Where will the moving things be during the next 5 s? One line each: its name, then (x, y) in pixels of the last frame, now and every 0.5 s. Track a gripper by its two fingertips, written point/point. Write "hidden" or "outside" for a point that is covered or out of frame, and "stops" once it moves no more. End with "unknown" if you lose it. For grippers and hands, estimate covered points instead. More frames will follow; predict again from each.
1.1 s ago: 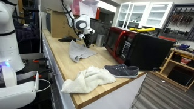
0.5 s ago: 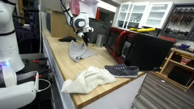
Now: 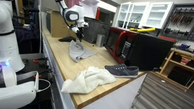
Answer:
grey towel: (80, 51) (78, 51) (73, 51) (71, 51) (71, 51) (71, 51) (71, 51) (71, 51) (72, 52) (75, 53) (78, 54)
gripper: (81, 42)/(81, 42) (66, 39)/(66, 39) (49, 34)/(48, 32) (57, 33)/(51, 28) (81, 37)/(74, 34) (94, 43)/(87, 42) (96, 49)/(90, 48) (95, 53)/(90, 52) (96, 53)/(94, 53) (100, 53)/(100, 53) (106, 52)/(104, 52)

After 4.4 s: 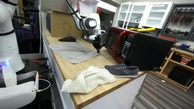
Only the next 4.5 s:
grey towel: (74, 52) (77, 53) (79, 54) stops
gripper: (99, 53)/(99, 53) (105, 53)/(104, 53) (106, 44)/(101, 44) (96, 42)/(91, 41) (89, 42)/(85, 40) (86, 42)/(82, 40) (85, 37)/(81, 35) (83, 29)/(78, 28) (80, 25)/(75, 25) (79, 24)/(74, 24)

